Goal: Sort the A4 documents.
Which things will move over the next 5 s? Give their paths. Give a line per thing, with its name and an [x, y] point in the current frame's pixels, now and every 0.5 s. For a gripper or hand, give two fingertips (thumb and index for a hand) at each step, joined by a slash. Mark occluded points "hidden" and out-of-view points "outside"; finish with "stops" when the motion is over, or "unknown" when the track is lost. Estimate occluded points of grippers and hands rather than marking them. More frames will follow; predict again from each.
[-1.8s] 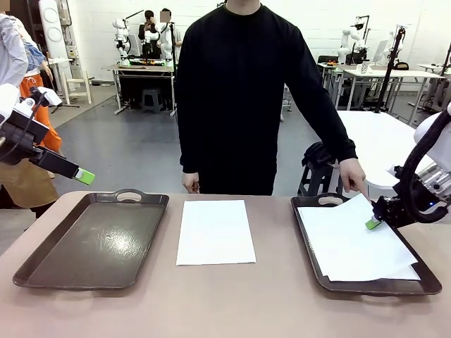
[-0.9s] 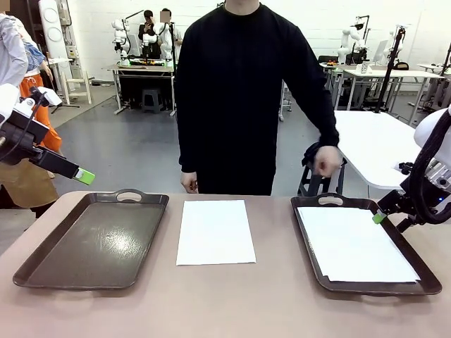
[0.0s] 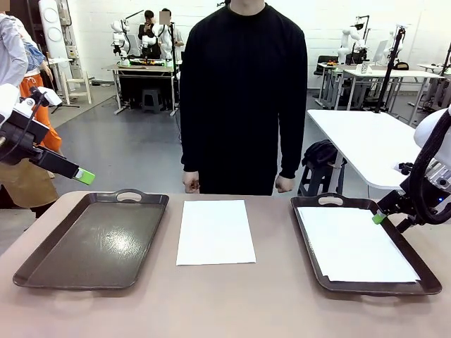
white A4 sheet: [216, 232] [216, 232] [216, 232] [216, 232] [216, 232] [216, 232] [216, 232] [216, 232] [218, 221] [221, 203] [224, 192]
hand on the left: [189, 192]/[196, 189] [189, 192]/[197, 188] [189, 192]/[197, 188] [190, 192]/[198, 187] [188, 192]/[197, 188] [187, 192]/[195, 189] [192, 196]/[190, 197] [197, 199]/[184, 204] [198, 194]/[184, 199] [196, 182]/[187, 186] [197, 173]/[191, 177]
hand on the right: [277, 187]/[281, 191] [275, 186]/[279, 190] [274, 185]/[277, 190] [272, 184]/[276, 189] [271, 184]/[275, 189] [271, 185]/[274, 190] [261, 184]/[265, 195] [251, 183]/[256, 199] [245, 182]/[252, 195] [243, 179]/[252, 184] [246, 175]/[255, 177]
robot's right gripper: [398, 231]/[375, 222] [398, 231]/[375, 222] [408, 204]/[388, 202] [403, 141]/[391, 151] [377, 166]/[378, 180] [384, 171]/[389, 183] [386, 173]/[392, 181] stops

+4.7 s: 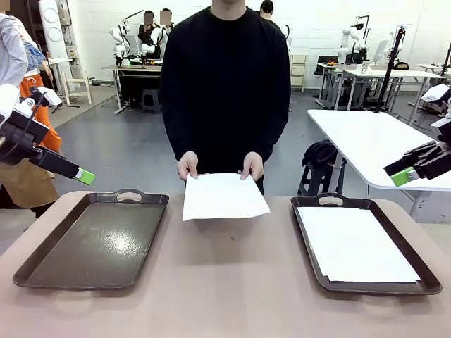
white A4 sheet: [223, 196] [225, 189] [228, 182] [230, 177] [225, 176] [215, 176] [211, 174] [212, 170] [214, 166] [217, 161] [220, 161]
hand on the left: [195, 177]/[189, 180] [198, 171]/[192, 174] [201, 165]/[195, 168] [202, 161]/[196, 164] [196, 161]/[190, 163] [189, 160]/[183, 162] [187, 157]/[181, 159] [189, 155]/[182, 156] [191, 152]/[185, 153] [194, 148]/[188, 150] [197, 148]/[190, 150]
hand on the right: [242, 178]/[252, 180] [248, 172]/[257, 175] [254, 167]/[262, 171] [258, 163]/[265, 168] [289, 174]/[301, 182] [334, 192]/[355, 202] stops
robot's right gripper: [387, 173]/[393, 181] [387, 173]/[393, 181] [387, 173]/[393, 181] [387, 173]/[393, 181] [387, 173]/[393, 181] [387, 173]/[393, 181] [387, 173]/[393, 181] [387, 173]/[393, 181] [367, 180]/[370, 181] [317, 184]/[318, 167] [282, 185]/[283, 160]

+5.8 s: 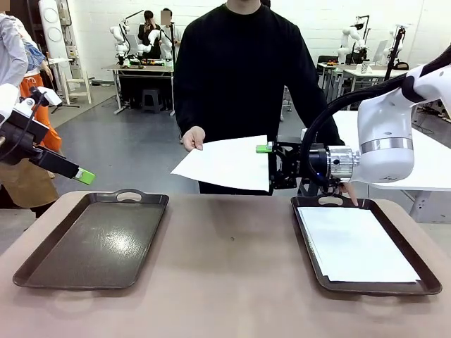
white A4 sheet: [227, 163] [228, 163] [228, 161] [226, 159] [226, 167] [246, 177] [239, 178] [242, 177] [270, 192] [326, 213] [333, 214]
hand on the left: [201, 149]/[194, 151] [201, 149]/[194, 151] [200, 147]/[193, 151] [199, 146]/[192, 149] [194, 156]/[192, 162] [202, 192]/[209, 191] [186, 192]/[193, 192] [191, 192]/[197, 188] stops
hand on the right: [337, 194]/[357, 205] [337, 193]/[357, 204] [336, 192]/[355, 203] [335, 192]/[354, 202] [335, 192]/[354, 202] [335, 193]/[354, 204] [335, 193]/[355, 206] [337, 193]/[357, 206] [338, 193]/[358, 206] [342, 191]/[361, 203] [345, 189]/[365, 201]
robot's right gripper: [256, 178]/[256, 150] [254, 174]/[253, 156] [251, 164]/[251, 158] [249, 159]/[249, 159] [249, 160]/[249, 160] [249, 160]/[249, 160] [250, 160]/[250, 160] [250, 160]/[250, 160] [276, 168]/[276, 167] [339, 192]/[339, 191] [340, 192]/[340, 191]

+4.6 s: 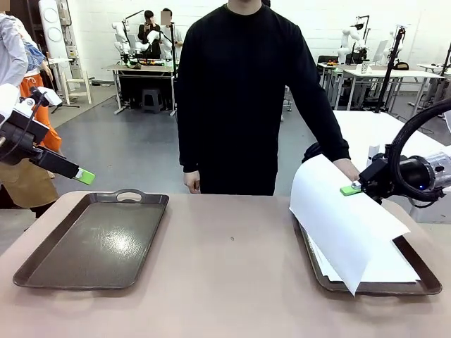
white A4 sheet: [339, 218] [332, 213] [330, 229] [342, 234] [354, 240] [373, 240] [373, 244] [366, 241] [362, 239] [359, 239] [357, 241]
robot's right gripper: [342, 193]/[342, 193] [339, 189]/[339, 189] [339, 209]/[339, 209] [365, 214]/[365, 214] [367, 225]/[367, 225] [378, 229]/[378, 229] [380, 237]/[380, 236] [377, 233]/[377, 233] [375, 231]/[375, 231] [374, 229]/[370, 226] [383, 232]/[369, 222]

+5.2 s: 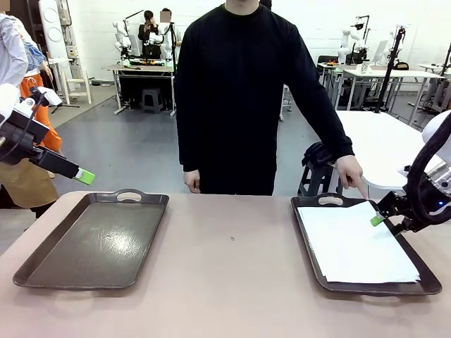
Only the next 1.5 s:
robot's right gripper: [393, 235]/[373, 223] [405, 234]/[378, 221] stops

